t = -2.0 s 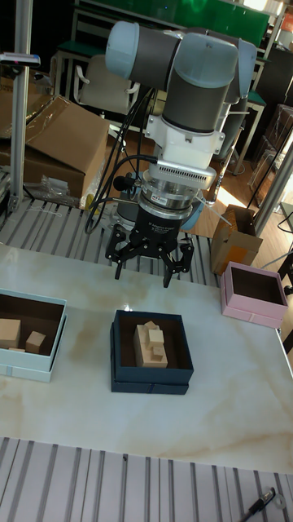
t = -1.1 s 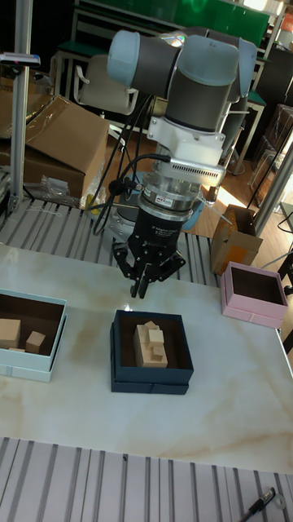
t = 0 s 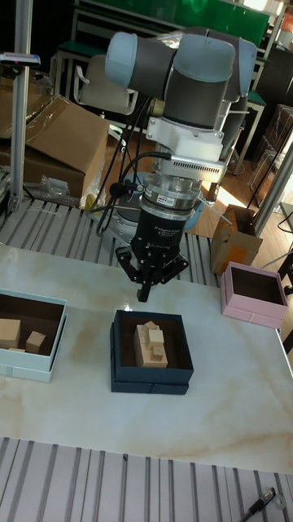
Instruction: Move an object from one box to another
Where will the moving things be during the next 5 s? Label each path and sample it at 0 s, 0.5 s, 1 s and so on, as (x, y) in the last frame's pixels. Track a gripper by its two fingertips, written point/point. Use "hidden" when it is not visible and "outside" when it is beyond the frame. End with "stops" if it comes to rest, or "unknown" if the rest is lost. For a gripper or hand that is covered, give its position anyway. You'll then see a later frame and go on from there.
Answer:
black two-finger gripper: (140, 301)/(144, 301) (145, 304)/(151, 305) (151, 307)/(159, 308) (151, 311)/(162, 311) (147, 312)/(163, 312) (143, 312)/(162, 312) (141, 314)/(161, 313) (139, 318)/(159, 315) (138, 320)/(159, 315) (139, 324)/(159, 318) (142, 328)/(160, 321)

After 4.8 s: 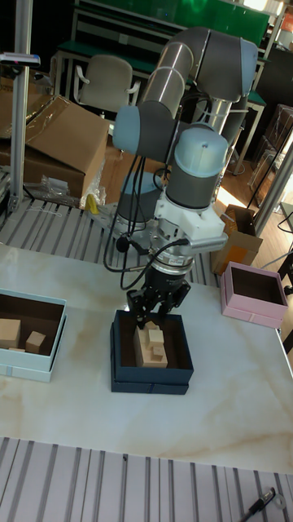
small wooden cube: (151, 327) (151, 326) (152, 326) (153, 316) (146, 306) (135, 299) (115, 296) (95, 293) (79, 300) (61, 310) (45, 318)
black two-finger gripper: (141, 328)/(160, 321) (144, 328)/(159, 322) (146, 328)/(157, 323) (148, 318)/(159, 314) (140, 308)/(152, 305) (128, 300)/(141, 299) (108, 298)/(121, 297) (88, 295)/(101, 295) (71, 302)/(86, 302) (53, 312)/(68, 311) (38, 321)/(53, 318)

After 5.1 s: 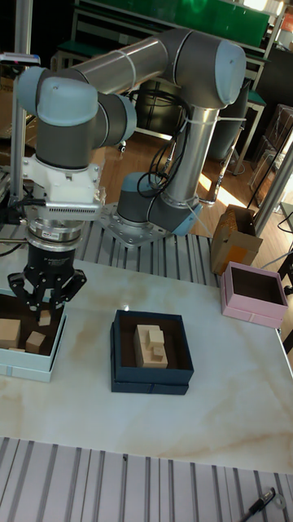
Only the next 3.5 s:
small wooden cube: (44, 318) (24, 323) (9, 324) (5, 325) (2, 325) stops
black two-finger gripper: (37, 321)/(52, 319) (16, 325)/(32, 324) (3, 326)/(18, 325) (0, 325)/(14, 325) (0, 324)/(13, 324) (0, 321)/(12, 320) (1, 307)/(11, 307) (2, 297)/(11, 296)

